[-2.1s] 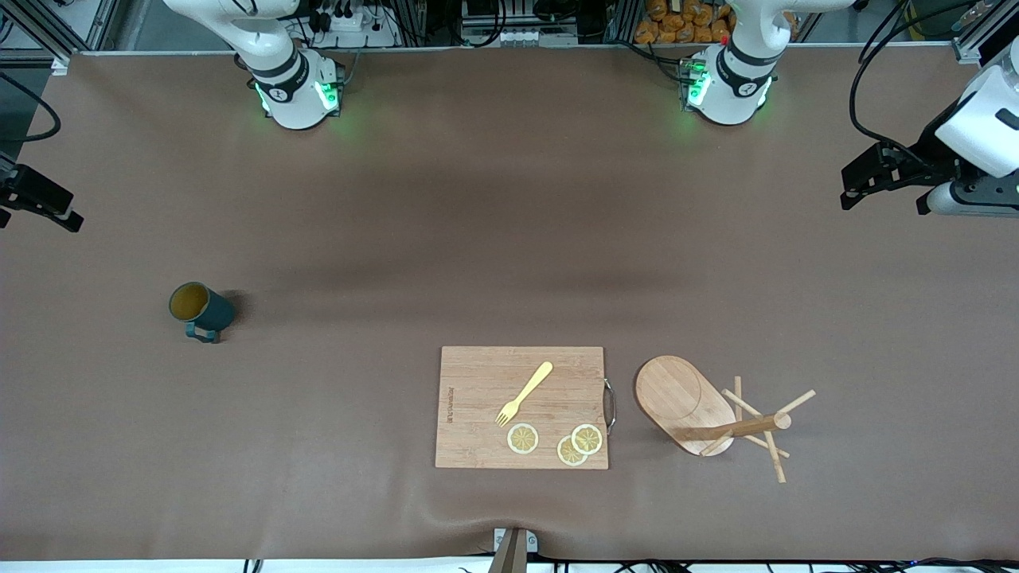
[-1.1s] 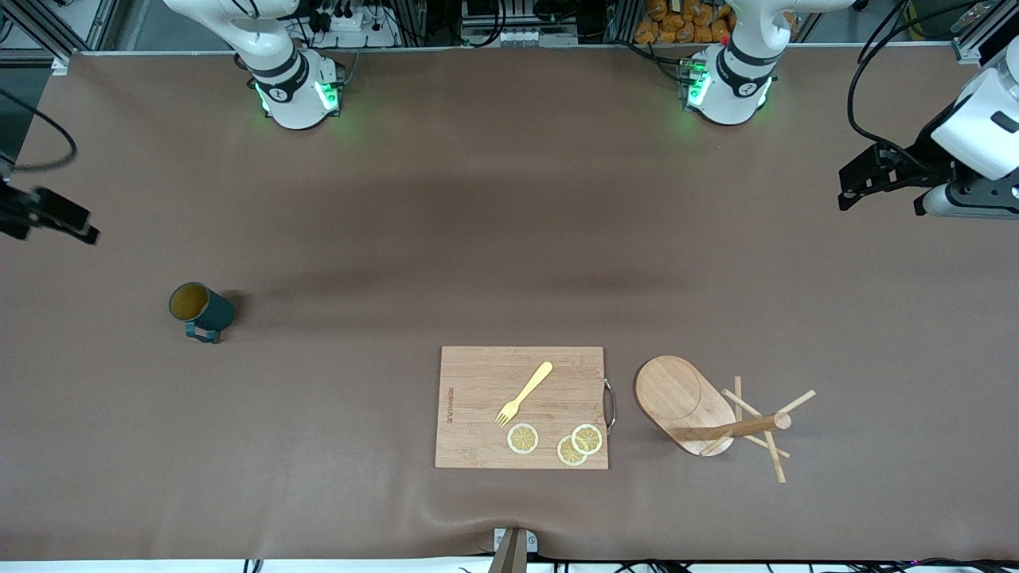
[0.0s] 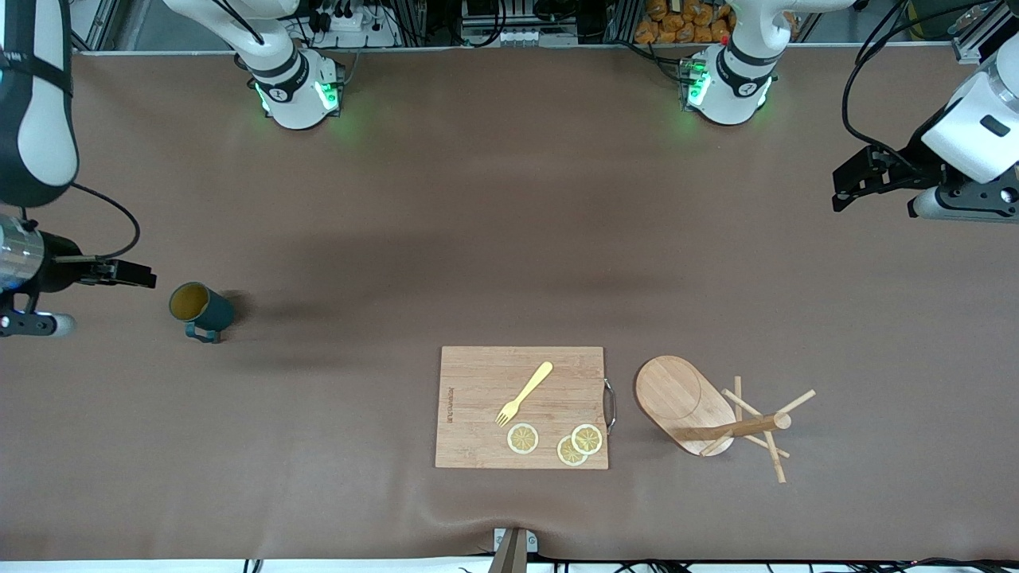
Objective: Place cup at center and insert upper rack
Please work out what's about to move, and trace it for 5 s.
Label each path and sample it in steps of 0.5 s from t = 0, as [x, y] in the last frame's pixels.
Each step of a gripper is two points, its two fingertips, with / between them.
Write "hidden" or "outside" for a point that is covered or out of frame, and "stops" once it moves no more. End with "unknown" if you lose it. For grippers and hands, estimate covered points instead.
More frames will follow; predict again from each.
dark teal mug: [202, 310] [202, 310] [202, 310] [202, 310] [202, 310] [202, 310] [202, 310] [202, 310] [206, 308] [213, 300] [233, 293]
robot's right gripper: [96, 278]/[151, 281] [119, 285]/[170, 287] [142, 295]/[189, 297] [157, 296]/[203, 297] [163, 293]/[207, 294] [180, 294]/[214, 295] [194, 298]/[221, 299] [208, 299]/[215, 299] [211, 298]/[212, 298] [217, 290]/[218, 290] [224, 284]/[225, 283]

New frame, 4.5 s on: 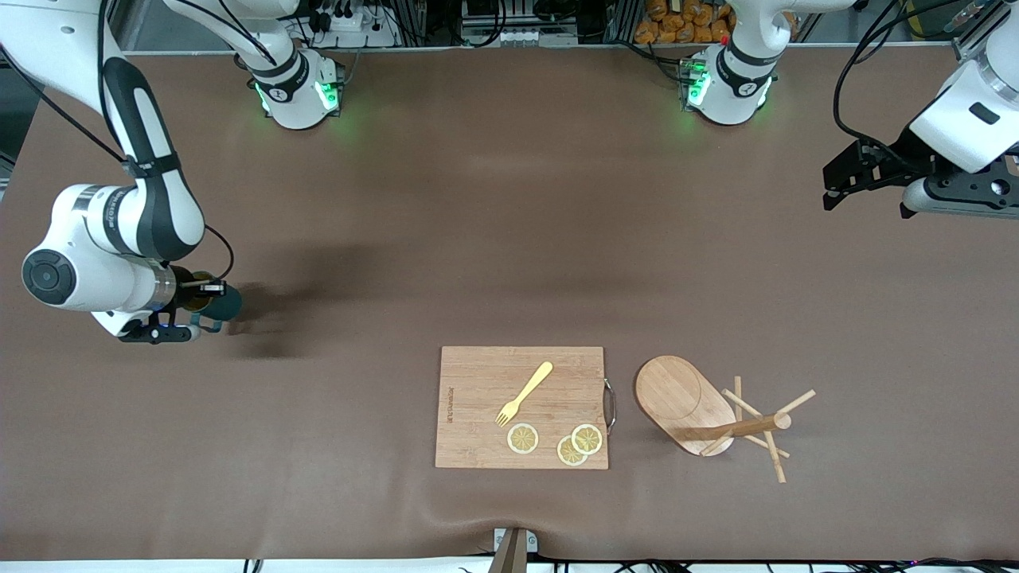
dark teal mug: [212, 301] [231, 294] [251, 286] [294, 279] [337, 271] [384, 261] [431, 250] [478, 240] [516, 232] [537, 228] [550, 222]
robot's right gripper: [216, 290]/[218, 290] [222, 284]/[223, 284] [258, 273]/[260, 273] [306, 263]/[307, 263] [344, 257]/[345, 257] [408, 244]/[409, 244] [463, 240]/[464, 241] [500, 239]/[501, 239] [532, 240]/[533, 241] [548, 243]/[548, 244] [561, 236]/[561, 238]

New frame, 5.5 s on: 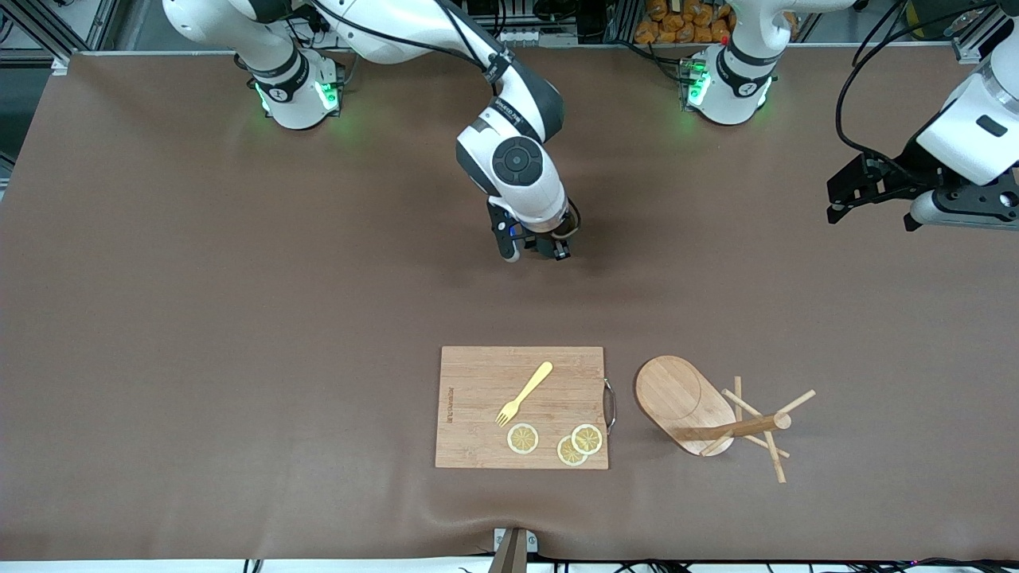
robot's left gripper: [832, 219]/[903, 225] [832, 219]/[903, 225] [832, 219]/[903, 225] [832, 219]/[903, 225] [831, 218]/[902, 225] [821, 216]/[892, 224] [820, 217]/[890, 223] [782, 225]/[848, 225] [616, 227]/[676, 225] [503, 206]/[555, 200] [449, 171]/[497, 164]
robot's right gripper: [561, 242]/[561, 243] [561, 246]/[561, 247] [557, 234]/[565, 261] [553, 224]/[565, 263] [528, 226]/[542, 268] [473, 232]/[494, 275] [382, 232]/[416, 271] [292, 242]/[336, 270] [184, 250]/[233, 265] [148, 236]/[200, 243] [124, 233]/[175, 233]

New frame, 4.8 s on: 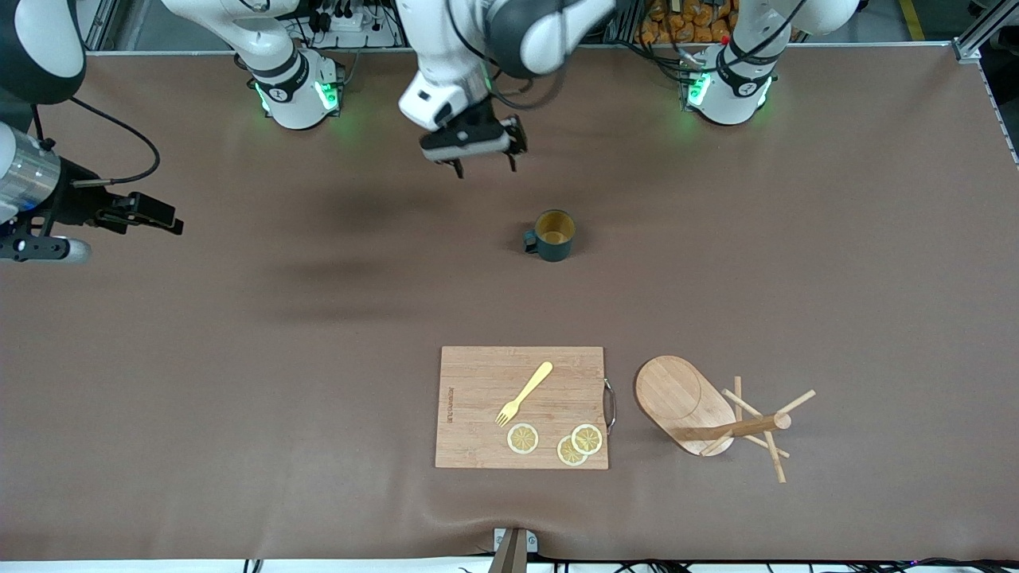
dark teal mug: [553, 236] [553, 236] [553, 236] [553, 236] [553, 236] [554, 237] [555, 240] [558, 241] [551, 254] [541, 258] [547, 262]
robot's left gripper: [463, 173]/[512, 167] [449, 195]/[493, 182] [455, 215]/[493, 197] [474, 221]/[508, 202] [493, 224]/[528, 208] [493, 236]/[530, 222] [495, 259]/[533, 245] [499, 268]/[536, 254] [511, 276]/[530, 269] [516, 274]/[518, 273] [509, 282]/[512, 280]
robot's right gripper: [128, 228]/[180, 229] [115, 237]/[169, 239] [48, 231]/[109, 235] [20, 226]/[86, 229] [16, 229]/[86, 233] [16, 229]/[86, 233] [8, 228]/[80, 232] stops

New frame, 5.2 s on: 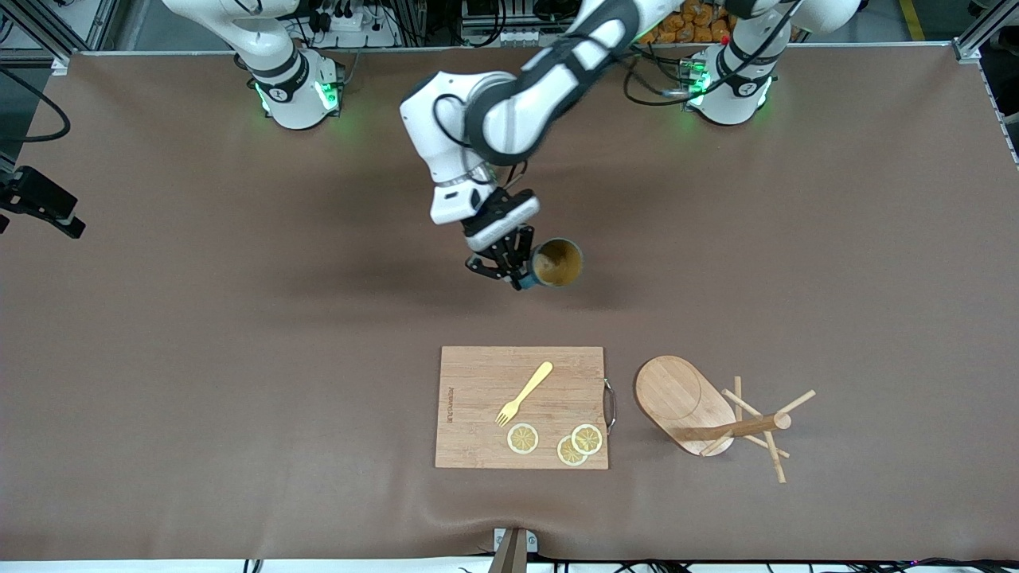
dark teal mug: [553, 264] [599, 309] [635, 354] [648, 395] [653, 396] [675, 395] [697, 394] [719, 393] [730, 395] [732, 396] [724, 393]
robot's left gripper: [517, 286]/[520, 284] [563, 319]/[565, 317] [606, 381]/[607, 378] [634, 436]/[633, 433] [638, 431]/[638, 428] [664, 418]/[664, 415] [673, 416]/[673, 413] [705, 427]/[705, 424] [710, 428]/[710, 425] [720, 431]/[720, 428] [727, 445]/[726, 417]

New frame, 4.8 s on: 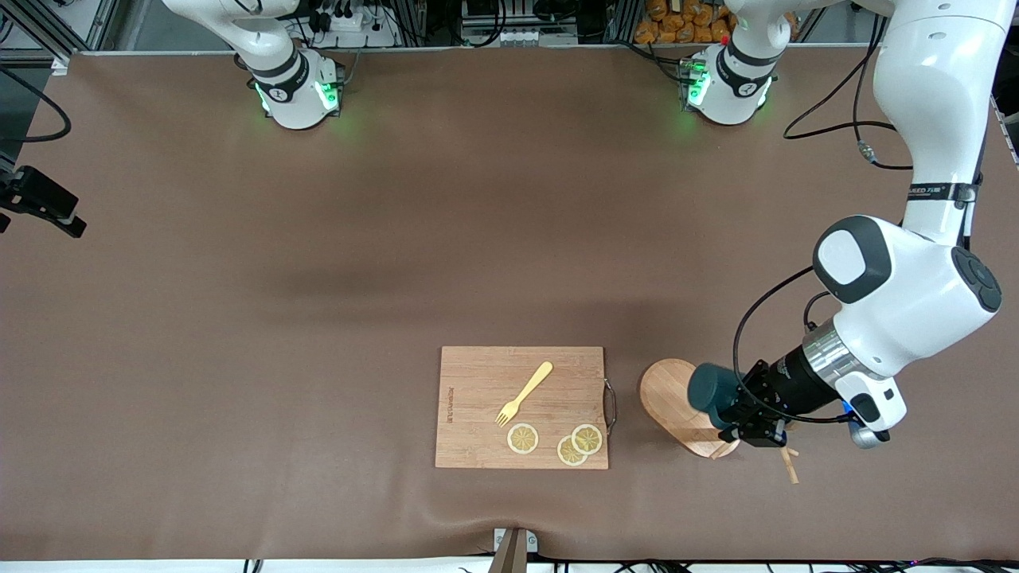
robot's left gripper: [724, 438]/[723, 422] [737, 454]/[733, 405] [746, 425]/[746, 374] [769, 375]/[791, 333] [811, 288]/[859, 264] [868, 215]/[934, 207] [875, 143]/[949, 147] [851, 138]/[923, 145] [850, 189]/[920, 193] [846, 197]/[914, 197] [846, 197]/[914, 197]

